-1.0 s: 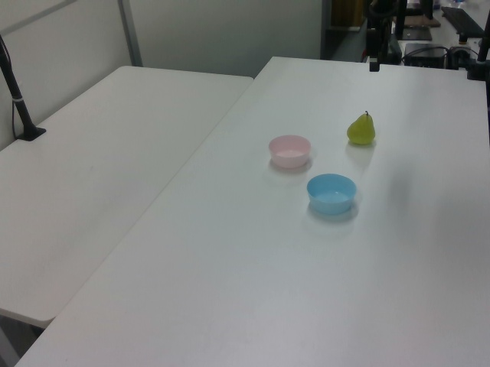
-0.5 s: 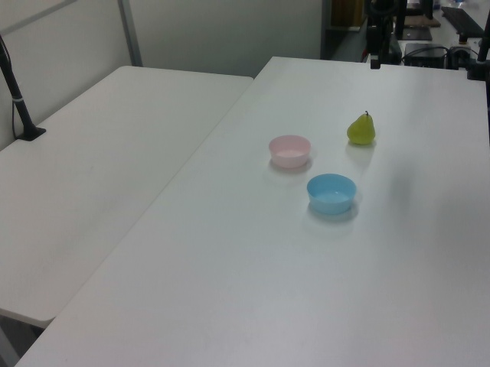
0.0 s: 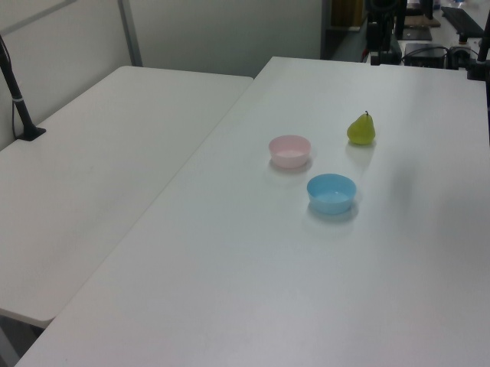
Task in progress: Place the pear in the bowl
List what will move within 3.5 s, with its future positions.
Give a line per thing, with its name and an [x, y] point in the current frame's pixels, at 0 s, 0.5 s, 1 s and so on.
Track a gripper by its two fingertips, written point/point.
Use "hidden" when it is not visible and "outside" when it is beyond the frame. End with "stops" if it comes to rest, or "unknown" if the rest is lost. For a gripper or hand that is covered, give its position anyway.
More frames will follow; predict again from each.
green pear: [361, 131] [361, 131] [361, 131] [361, 124] [352, 110] [316, 115] [298, 141] [292, 144]
gripper: [385, 51]/[376, 65] [370, 65]/[357, 79] [363, 104]/[355, 121] [361, 127]/[358, 141] [355, 104]/[351, 117] [317, 113]/[310, 126] [299, 137]/[290, 150] [297, 119]/[284, 137]

